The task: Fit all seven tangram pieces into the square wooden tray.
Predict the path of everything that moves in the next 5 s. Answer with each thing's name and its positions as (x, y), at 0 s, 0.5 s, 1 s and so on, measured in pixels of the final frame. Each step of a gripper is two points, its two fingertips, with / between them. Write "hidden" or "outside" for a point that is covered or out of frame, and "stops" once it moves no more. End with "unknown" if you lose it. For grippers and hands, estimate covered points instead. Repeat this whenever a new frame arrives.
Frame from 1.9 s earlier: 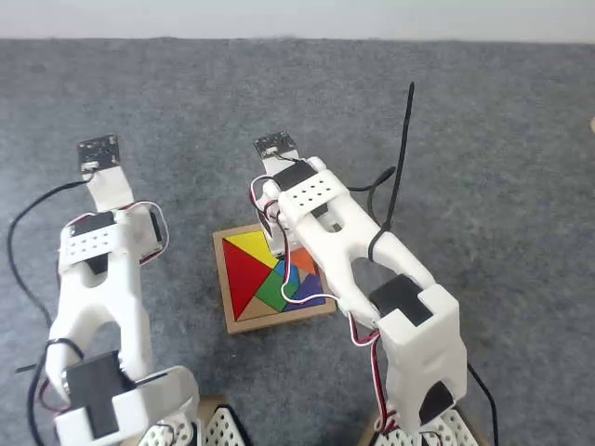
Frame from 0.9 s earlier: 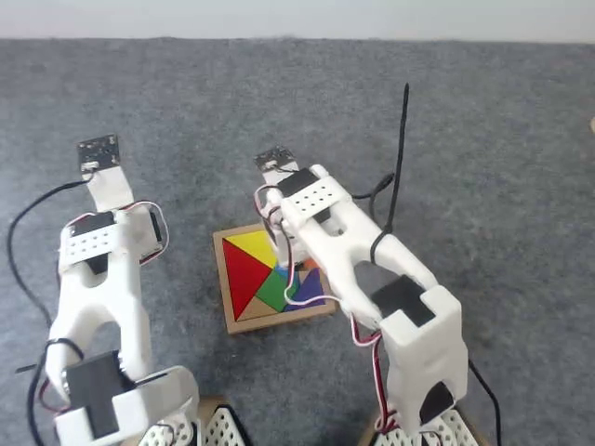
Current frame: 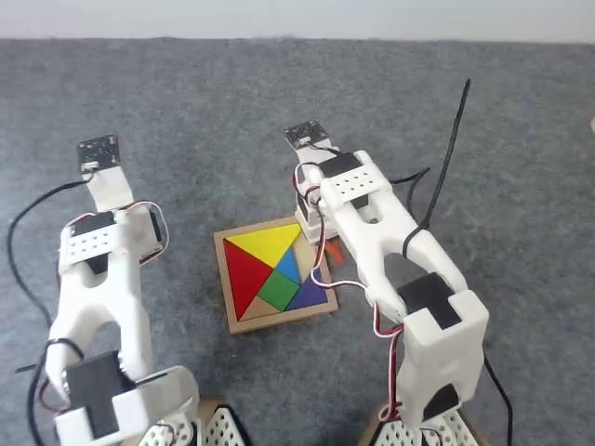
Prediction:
orange parallelogram piece: (331, 243) (347, 238) (357, 233) (357, 233) (354, 233) (353, 232) (332, 243) (306, 256) (299, 259) (301, 258) (305, 256)
right gripper: (322, 246)/(340, 238) (338, 237)/(358, 230) (351, 231)/(370, 226) (348, 234)/(368, 225) (343, 237)/(362, 228) (342, 234)/(361, 226) (322, 244)/(341, 235) (297, 257)/(316, 248) (289, 261)/(307, 252) (292, 257)/(311, 248) (301, 248)/(320, 240)

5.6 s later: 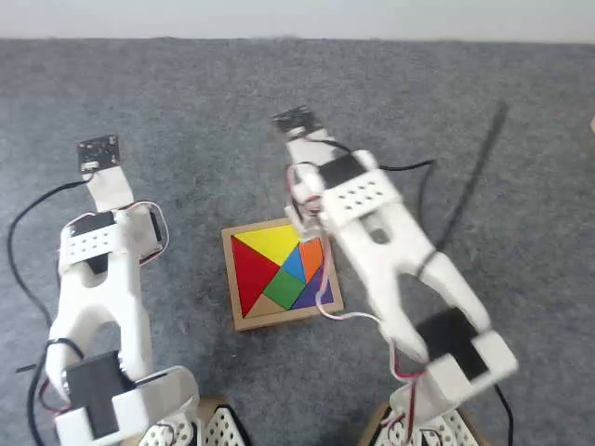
left gripper: (128, 251)/(141, 248) (139, 263)/(152, 261) (159, 297)/(170, 297) (162, 306)/(173, 307) (165, 315)/(175, 316) (167, 322)/(178, 323) stops
right gripper: (311, 238)/(330, 230) (397, 263)/(415, 259) (409, 313)/(421, 310) (422, 319)/(433, 318) (434, 325)/(445, 326) (444, 330)/(455, 332) stops

